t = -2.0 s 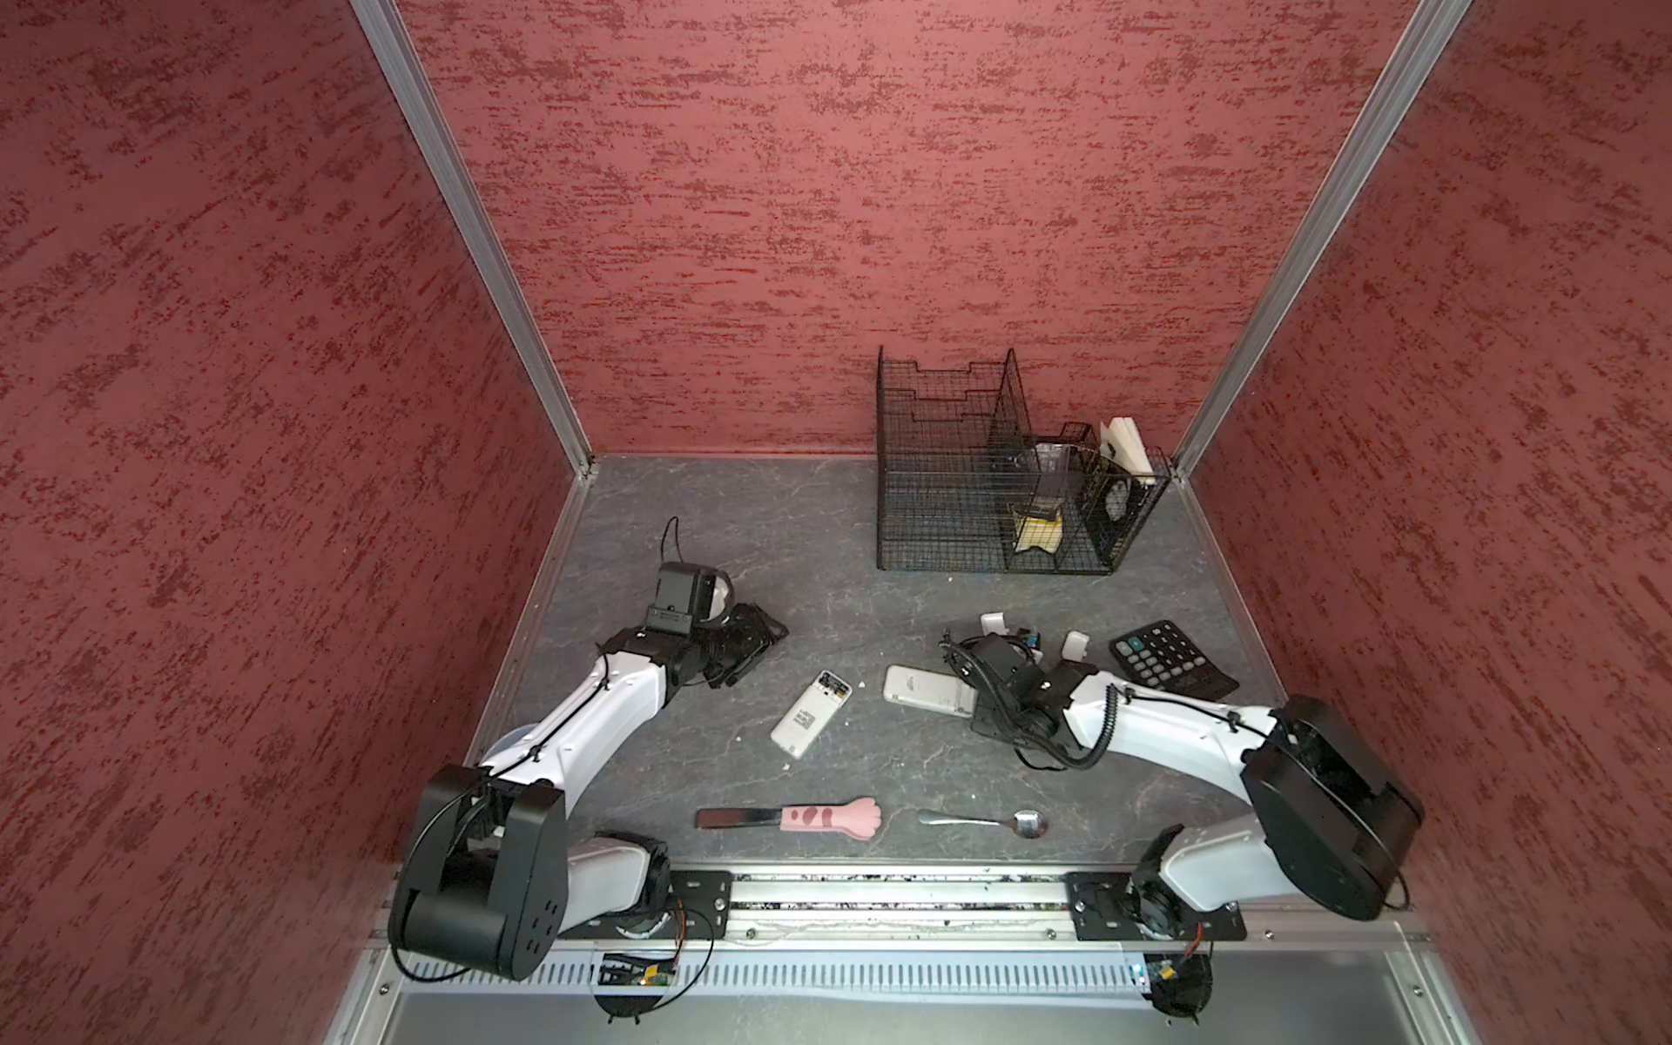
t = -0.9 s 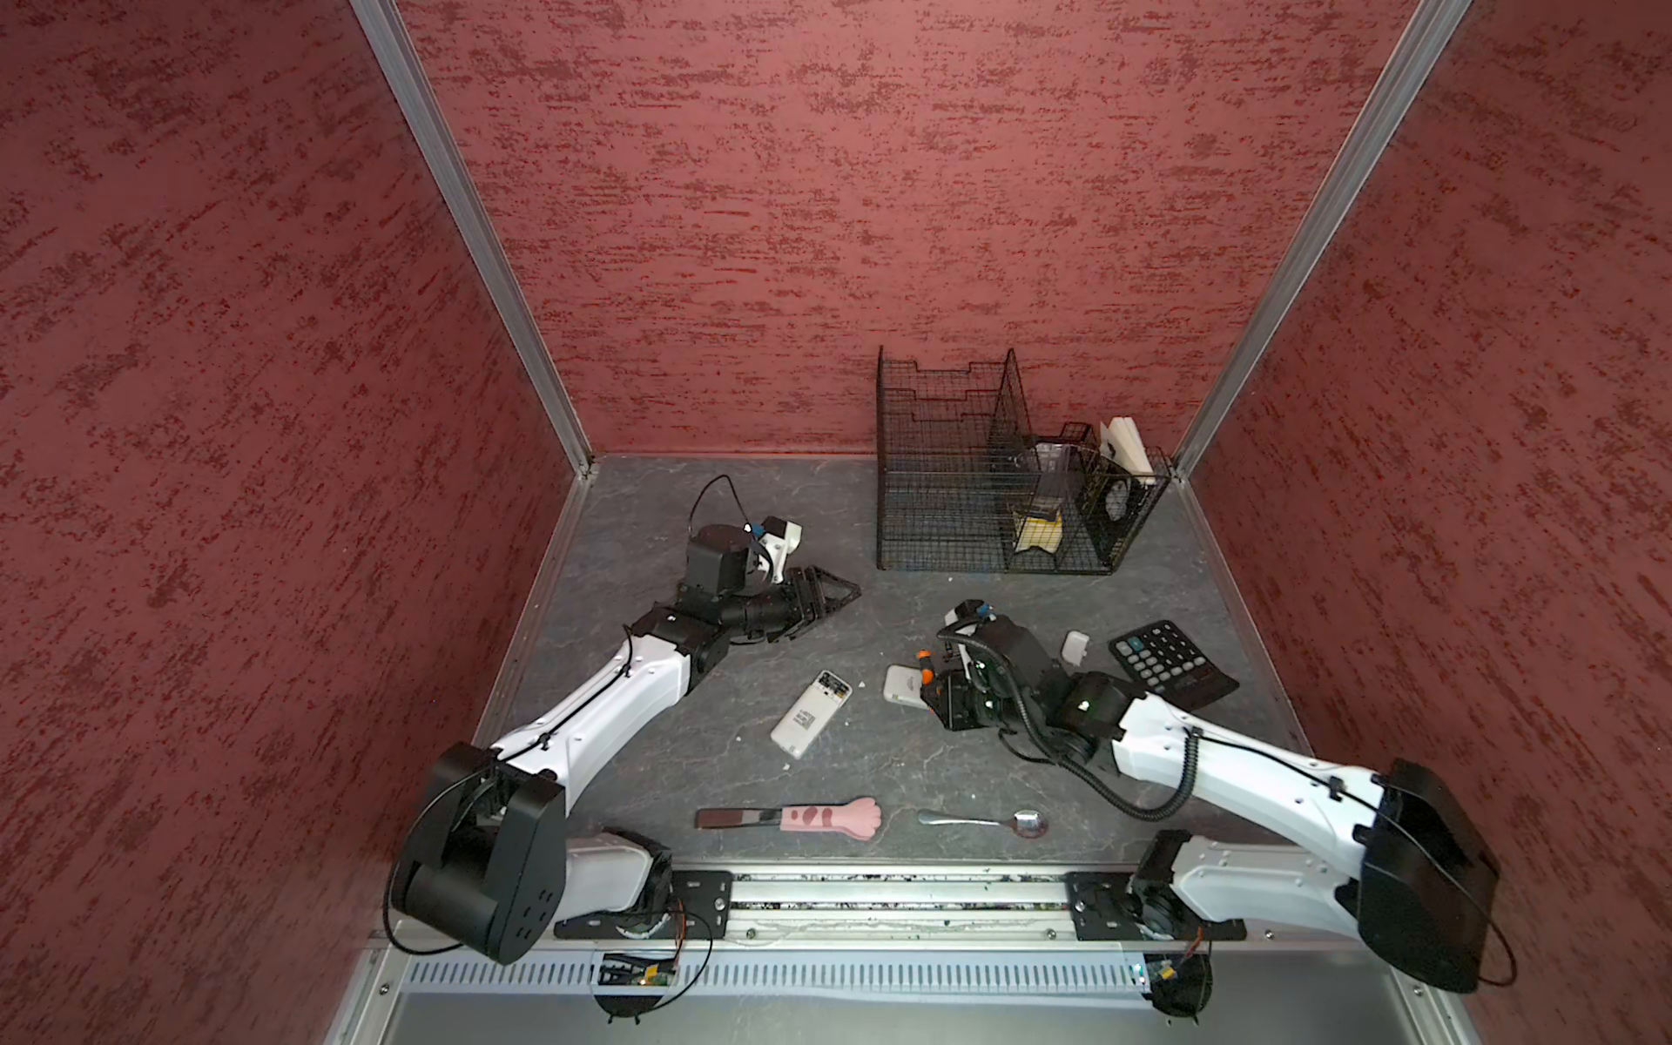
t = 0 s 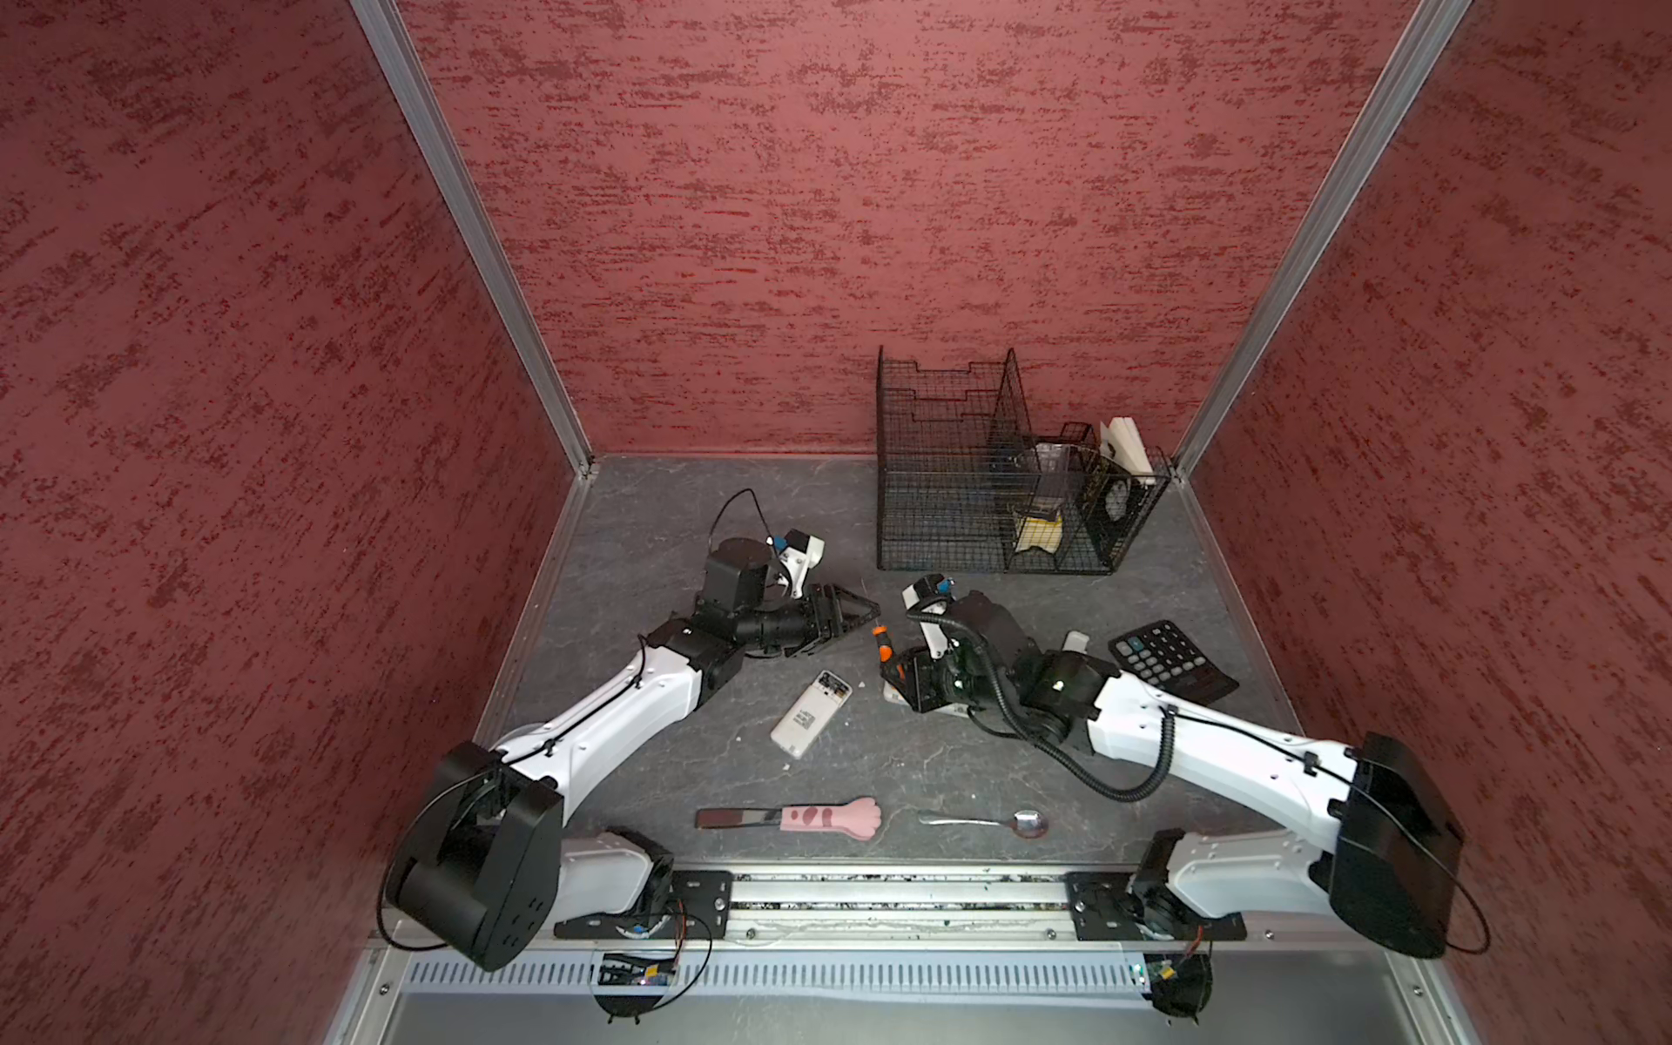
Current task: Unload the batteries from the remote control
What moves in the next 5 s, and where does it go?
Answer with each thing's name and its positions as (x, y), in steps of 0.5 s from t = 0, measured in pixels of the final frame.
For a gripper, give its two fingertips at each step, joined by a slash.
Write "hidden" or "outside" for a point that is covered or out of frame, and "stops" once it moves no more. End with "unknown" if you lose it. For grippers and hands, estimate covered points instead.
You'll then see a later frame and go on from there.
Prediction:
orange and black screwdriver: (883, 643) (878, 640) (874, 637) (872, 634) (868, 630) (859, 615) (854, 598) stops
robot's left gripper: (863, 621)/(879, 612) (872, 627)/(886, 620) (875, 627)/(885, 621) (879, 618)/(888, 613) (881, 615)/(886, 612) (859, 586)/(863, 582) (857, 573)/(860, 568) stops
robot's right gripper: (881, 671)/(894, 668) (876, 665)/(888, 662) (872, 662)/(885, 658) (870, 663)/(882, 659) (868, 659)/(881, 656) (881, 649)/(909, 645) (857, 618)/(882, 616) (846, 597)/(865, 596) stops

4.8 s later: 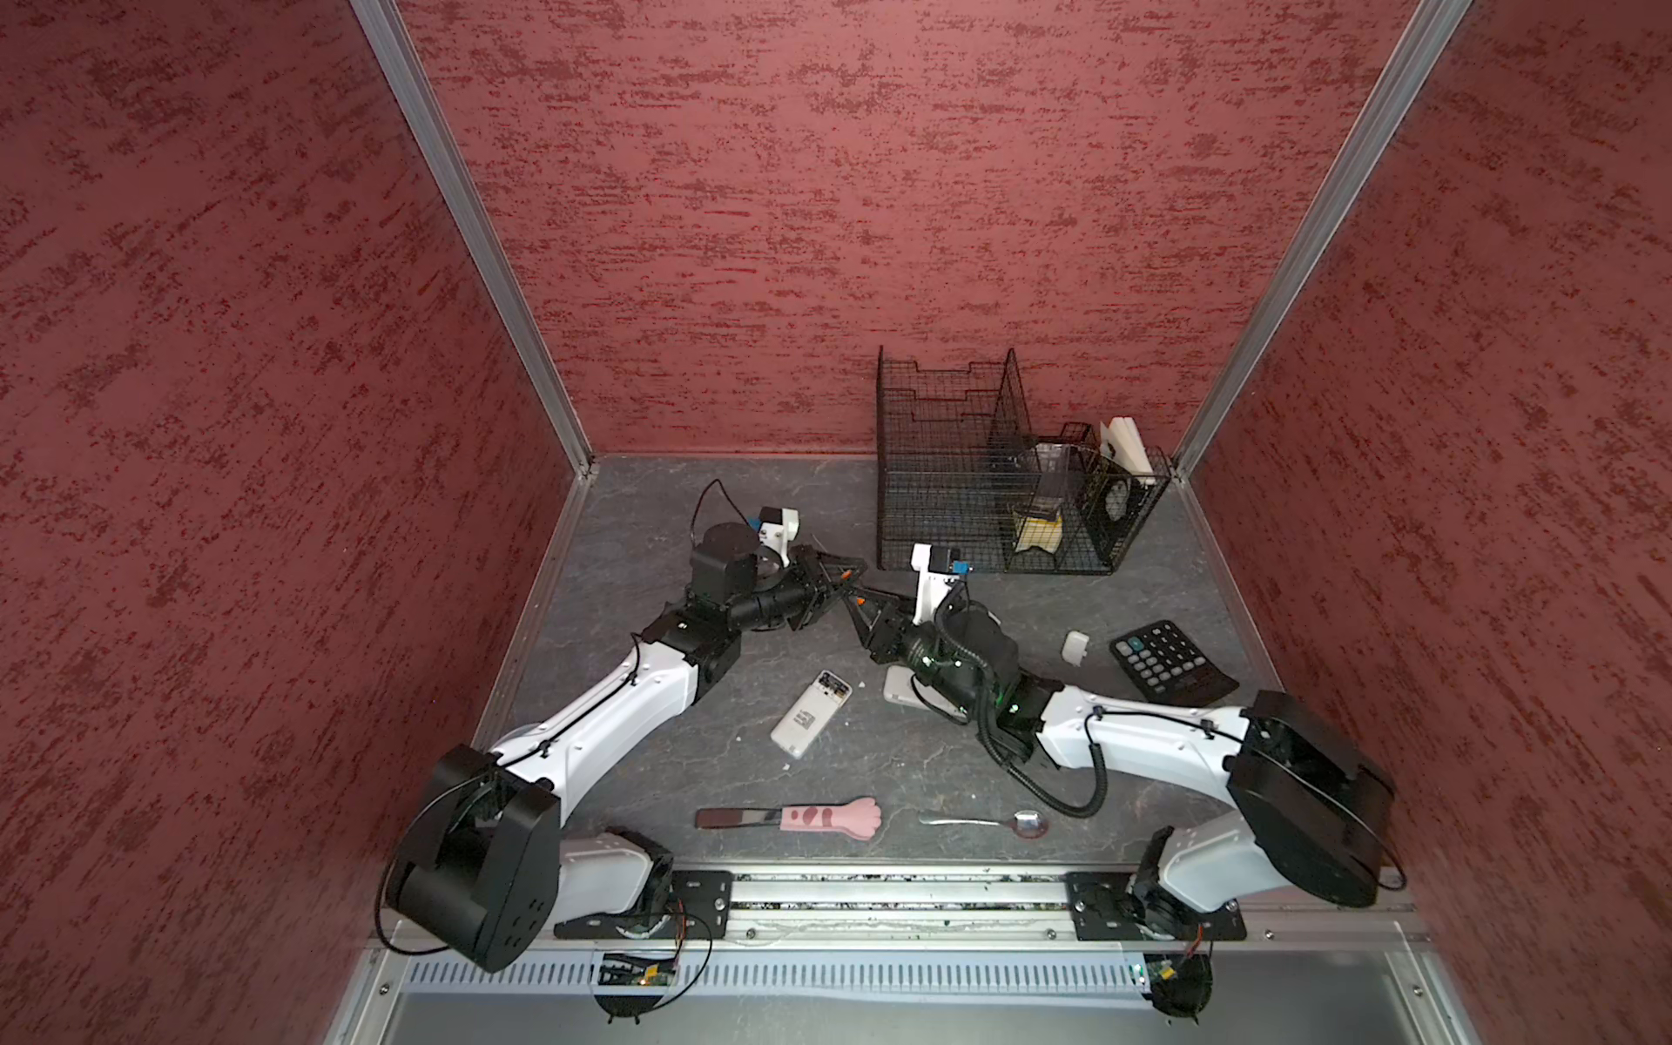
orange and black screwdriver: (854, 590) (857, 590) (857, 590) (868, 598) (880, 627) (892, 657) (906, 682) (909, 687) (909, 687) (911, 693) (915, 702)
robot's left gripper: (863, 572)/(866, 567) (863, 572)/(866, 567) (862, 573)/(865, 569) (831, 573)/(842, 554) (765, 596)/(776, 571) (773, 660)/(797, 639) (790, 690)/(825, 683) (784, 711)/(832, 718) (782, 725)/(826, 735) (795, 732)/(826, 742) (820, 737)/(849, 752)
robot's right gripper: (847, 588)/(861, 588) (854, 585)/(866, 585) (854, 585)/(864, 585) (864, 592)/(874, 592) (881, 635)/(894, 634) (883, 665)/(895, 670) (898, 677)/(908, 687) (898, 679)/(908, 689) (899, 684)/(909, 694) (900, 685)/(910, 695) (908, 694)/(917, 706)

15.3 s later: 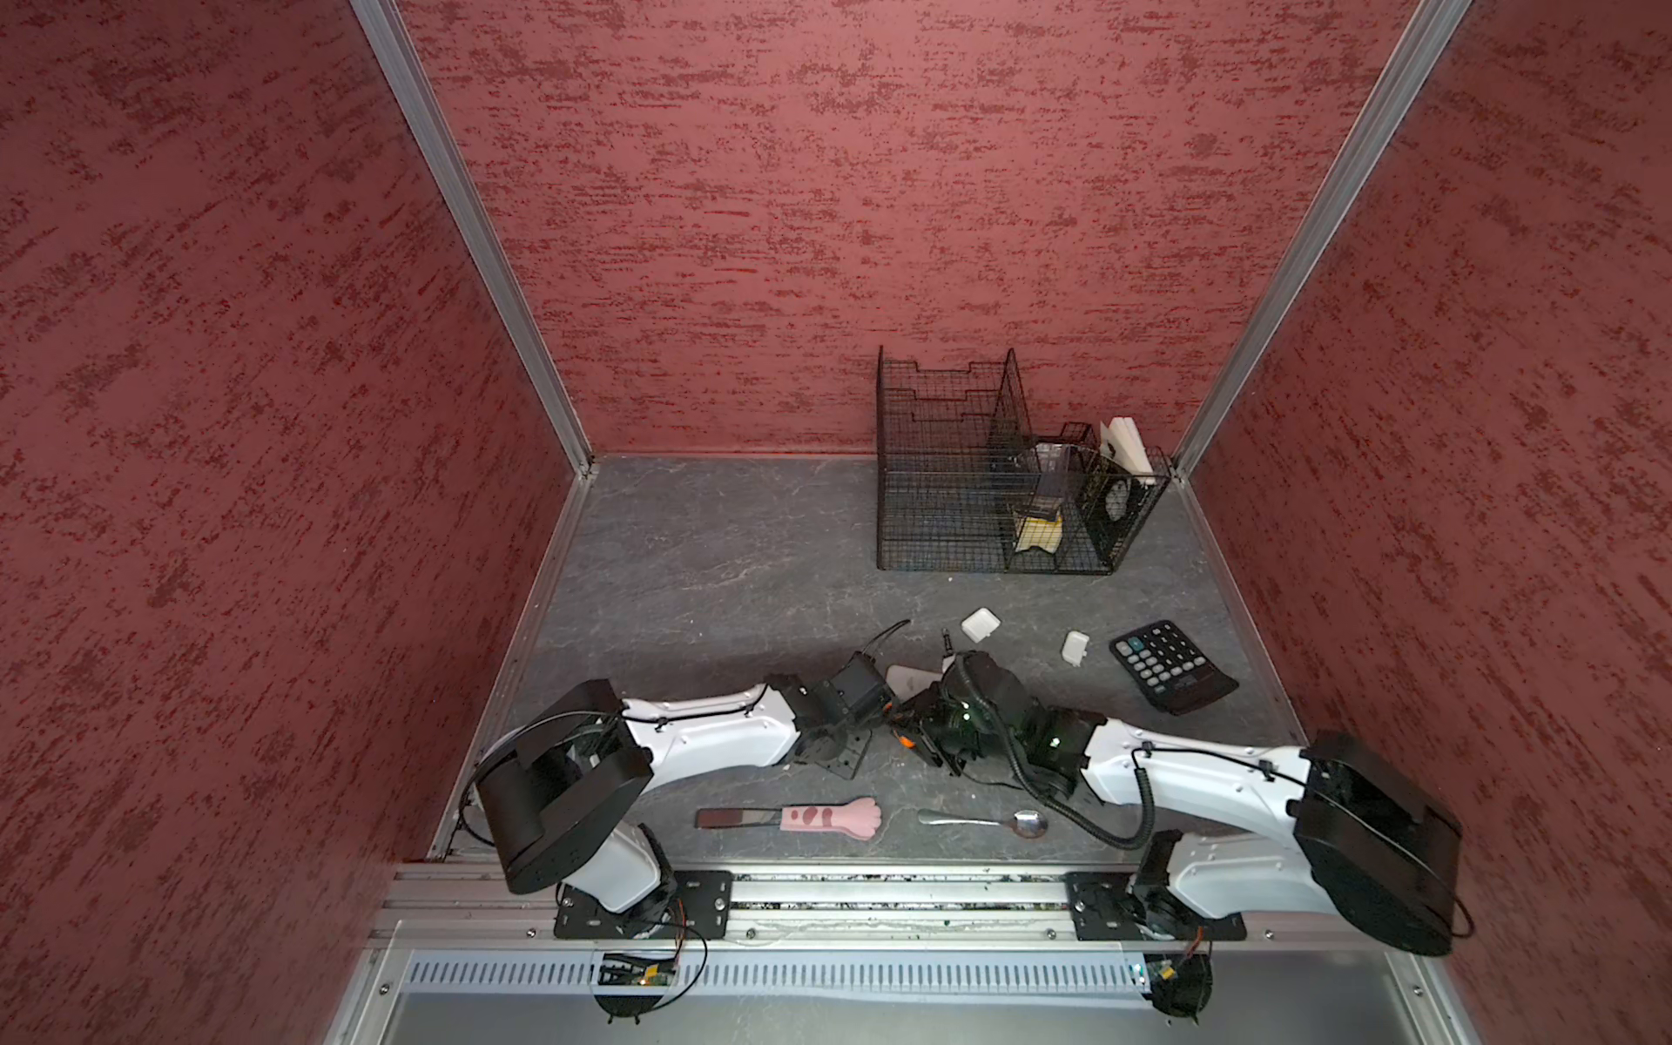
orange and black screwdriver: (896, 729) (917, 684) (883, 619) (885, 617) (874, 619) (866, 619) (861, 619) (844, 612) (829, 607) stops
robot's left gripper: (823, 736)/(856, 754) (826, 667)/(863, 671) (861, 636)/(882, 624) (859, 617)/(877, 605) (869, 614)/(884, 603) (877, 604)/(882, 601) (871, 614)/(875, 611) (858, 604)/(862, 600) (826, 596)/(830, 591) (823, 587)/(827, 581) (825, 583)/(828, 578)
robot's right gripper: (882, 718)/(890, 729) (903, 684)/(911, 692) (867, 636)/(872, 639) (865, 637)/(870, 640) (853, 634)/(859, 637) (849, 636)/(854, 639) (857, 639)/(861, 641) (862, 622)/(867, 626) (869, 592)/(878, 599) (854, 605)/(868, 613) (831, 594)/(844, 602)

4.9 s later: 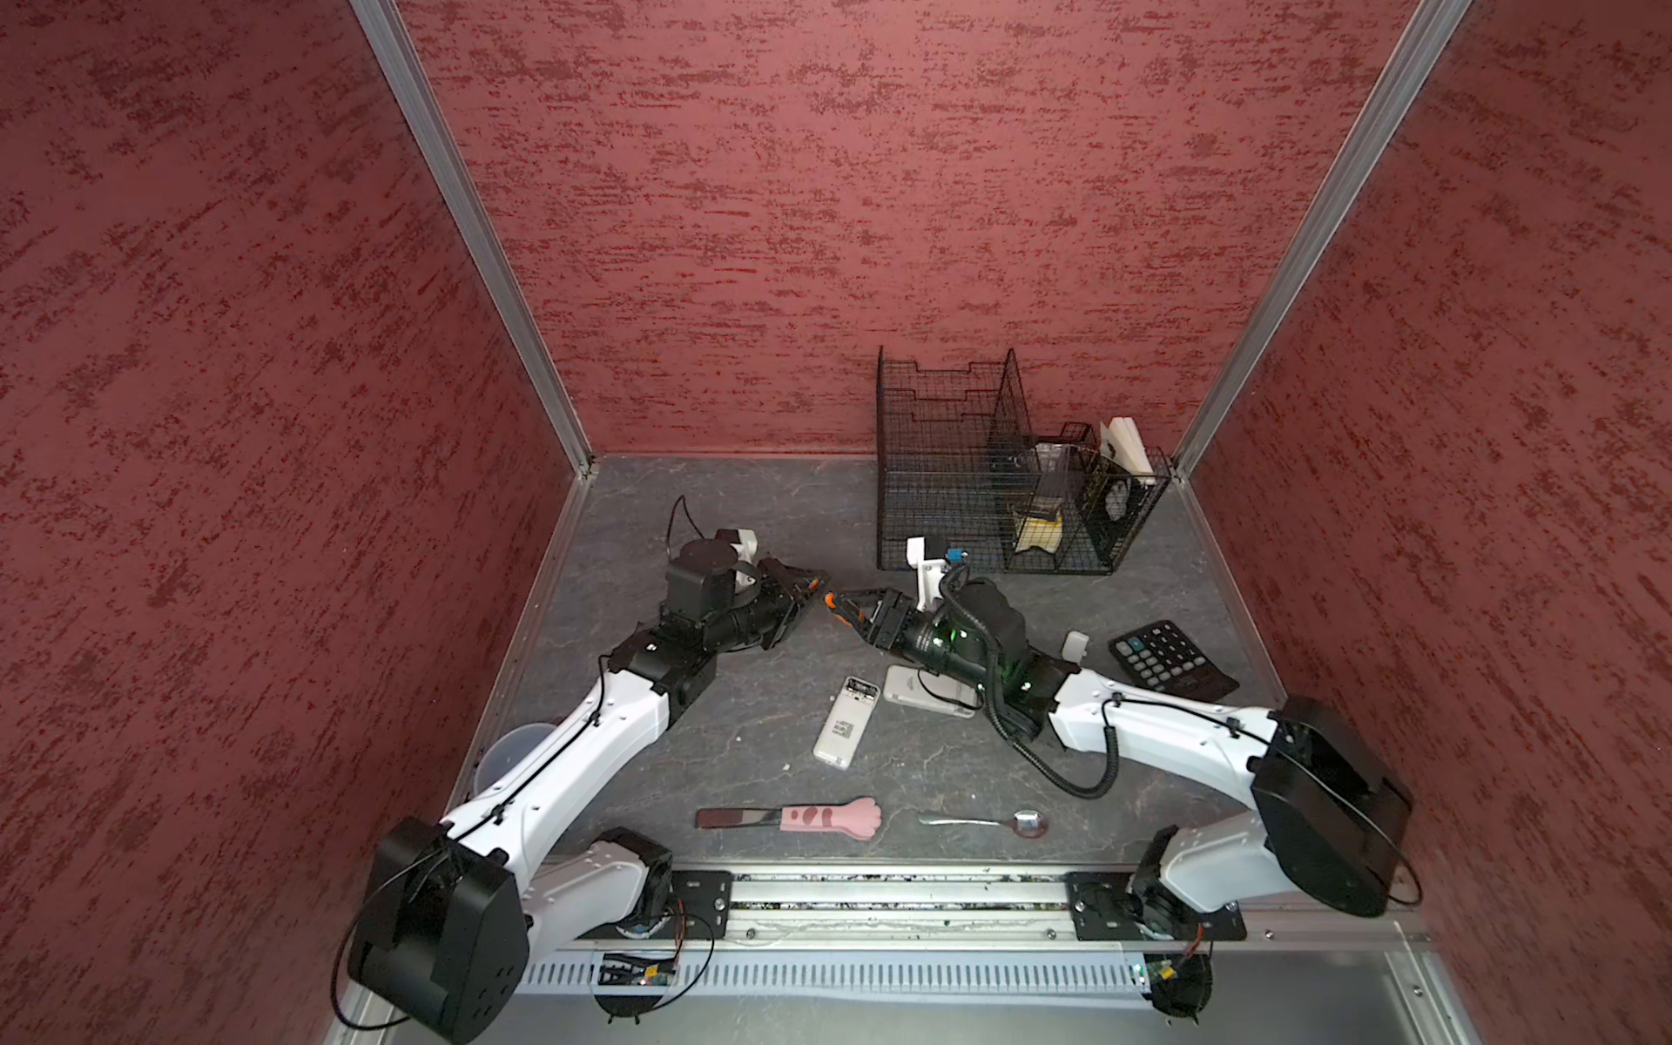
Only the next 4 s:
orange and black screwdriver: (826, 598) (826, 598) (827, 603) (849, 613) (891, 658) (922, 698) stops
robot's left gripper: (825, 584)/(828, 578) (825, 583)/(828, 577) (822, 584)/(825, 578) (791, 602)/(809, 579) (785, 691)/(821, 676) (806, 721)/(848, 728) (822, 722)/(861, 738) stops
robot's right gripper: (835, 596)/(848, 603) (826, 595)/(833, 599) (823, 597)/(829, 601) (851, 616)/(858, 620) (915, 684)/(927, 686) (931, 714)/(942, 721) (926, 711)/(935, 719) stops

